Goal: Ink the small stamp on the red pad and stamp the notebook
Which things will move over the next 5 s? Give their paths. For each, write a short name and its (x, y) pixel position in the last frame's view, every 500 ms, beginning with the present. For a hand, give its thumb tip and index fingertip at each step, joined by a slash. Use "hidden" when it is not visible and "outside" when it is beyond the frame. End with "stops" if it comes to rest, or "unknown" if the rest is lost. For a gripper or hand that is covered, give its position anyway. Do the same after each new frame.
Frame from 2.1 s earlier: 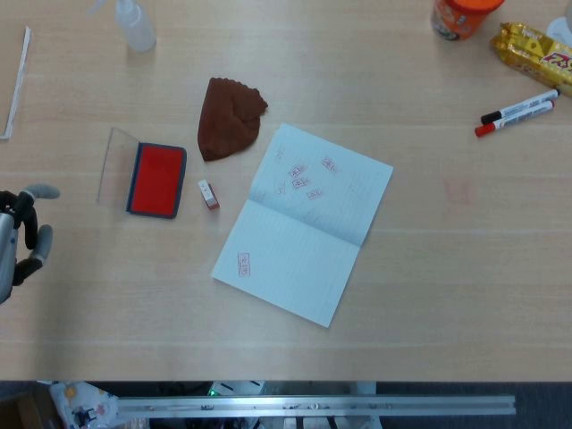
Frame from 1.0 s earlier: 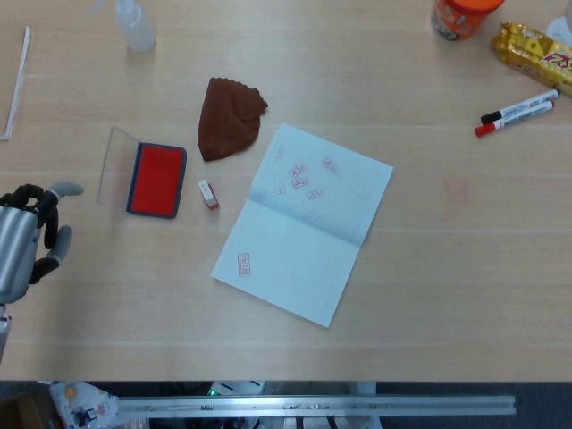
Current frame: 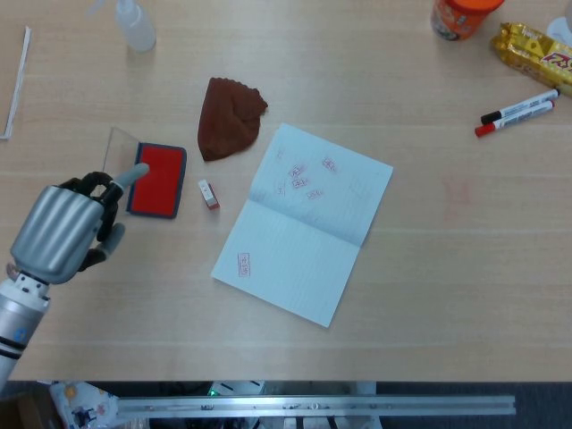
five-fingered robot hand: (121, 226)/(147, 167) (171, 222)/(208, 177) (193, 215)/(226, 181) (199, 207)/(225, 183) (200, 202)/(225, 184) (200, 200)/(224, 186) (200, 198)/(223, 187) (200, 196)/(218, 187) (200, 196)/(215, 188) stops

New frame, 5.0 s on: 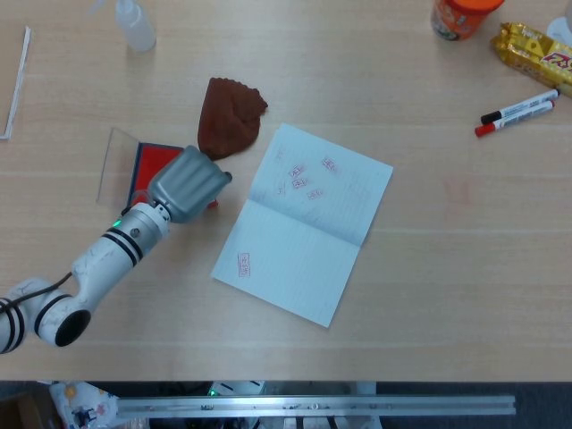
small red and white stamp: (206, 191) (179, 173) hidden hidden hidden hidden hidden hidden hidden hidden hidden
five-fingered robot hand: (198, 192)/(213, 184) (170, 173)/(185, 165) (161, 168)/(176, 160) (159, 166)/(174, 158) (164, 169)/(180, 161) (195, 195)/(211, 187) (235, 230)/(251, 222) (249, 237)/(265, 230) (251, 240)/(266, 234) stops

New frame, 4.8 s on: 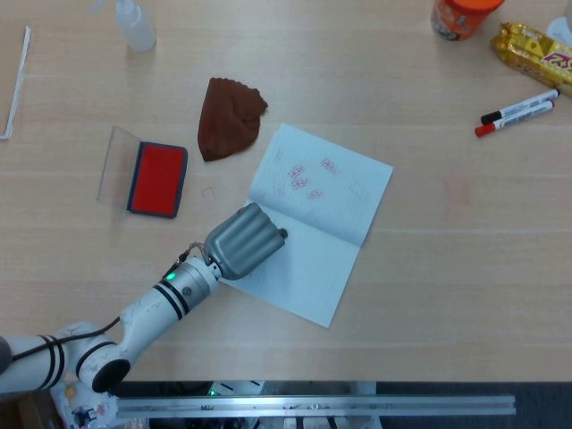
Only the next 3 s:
five-fingered robot hand: (252, 243)/(267, 237) (247, 240)/(262, 234) (219, 221)/(235, 214) (190, 229)/(205, 221) (172, 235)/(187, 227) (172, 237)/(188, 229) (172, 239)/(199, 217)

